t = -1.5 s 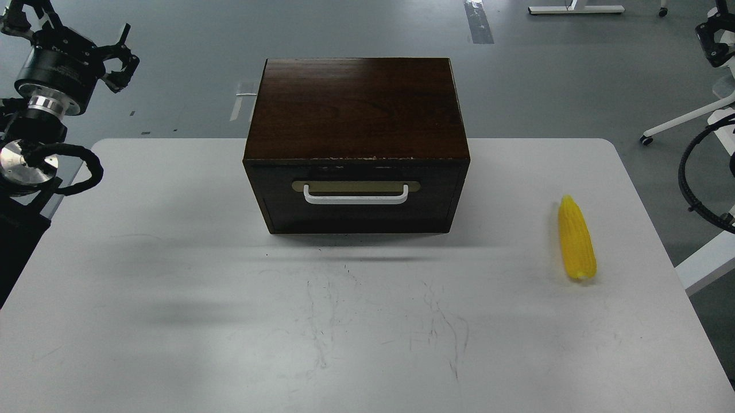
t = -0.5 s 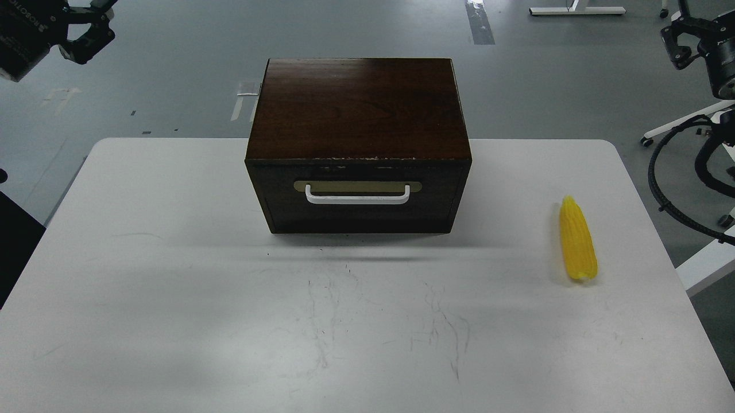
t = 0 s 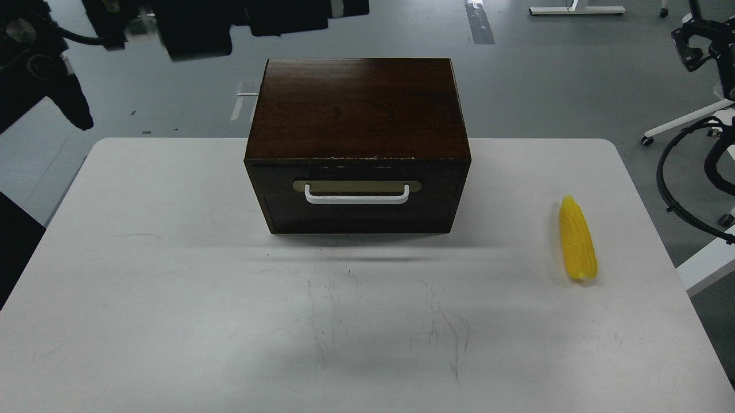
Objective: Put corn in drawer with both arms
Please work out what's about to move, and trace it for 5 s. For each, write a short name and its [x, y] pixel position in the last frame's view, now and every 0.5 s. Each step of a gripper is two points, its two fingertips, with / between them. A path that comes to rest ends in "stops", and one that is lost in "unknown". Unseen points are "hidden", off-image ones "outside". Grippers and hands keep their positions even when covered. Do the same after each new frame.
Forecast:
dark wooden drawer with white handle: [357, 179] [357, 179] [357, 179] [357, 179] [357, 179] [357, 179] [357, 181] [357, 186] [357, 190] [357, 194] [358, 197]
robot's left gripper: [373, 1]/outside [424, 209]/[412, 156] [358, 249]/[356, 201] [348, 232]/[344, 186] [345, 233]/[339, 188] [342, 239]/[338, 195] [350, 256]/[349, 210] [352, 268]/[353, 222] [358, 274]/[360, 226] [360, 283]/[364, 234] [362, 292]/[367, 242]

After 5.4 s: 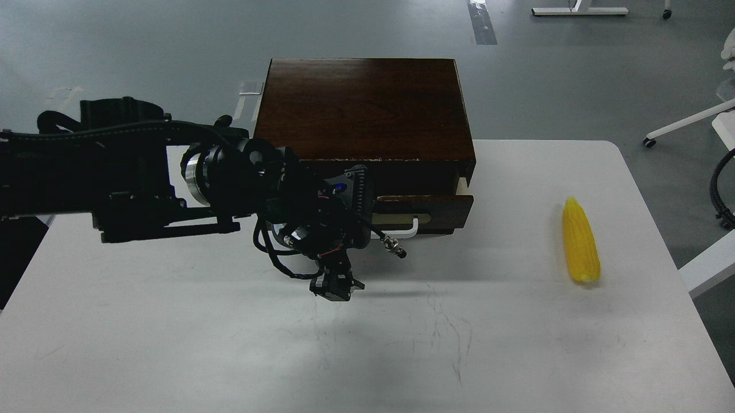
yellow corn cob: [577, 239] [577, 239] [577, 239] [577, 239] [577, 239] [577, 239] [577, 239] [577, 239] [571, 227] [505, 95] [397, 119]
robot's left gripper: [368, 302]/[375, 251] [372, 315]/[381, 260] [376, 315]/[386, 257] [472, 210]/[449, 163] outside outside outside outside outside outside outside
robot's right gripper: outside outside outside outside outside/[710, 21] [573, 107]/[605, 129] [565, 211]/[608, 209] [552, 221]/[583, 219] [572, 221]/[572, 221] [499, 65]/[499, 65] [360, 109]/[360, 109]

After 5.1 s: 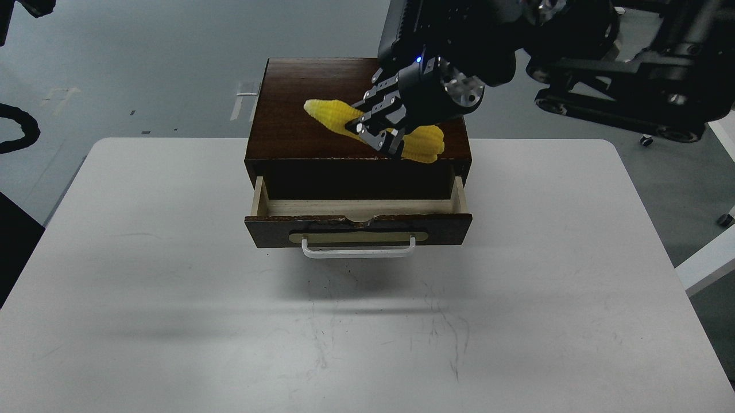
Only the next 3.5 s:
yellow corn cob: [377, 130] [372, 188] [369, 197] [350, 189] [319, 168] stops
robot's left gripper: outside outside outside outside outside outside outside outside/[102, 13]
robot's right gripper: [351, 141]/[351, 141] [353, 193]/[352, 188] [356, 214]/[353, 184] [357, 202]/[355, 169] [313, 116]/[340, 62] outside outside outside

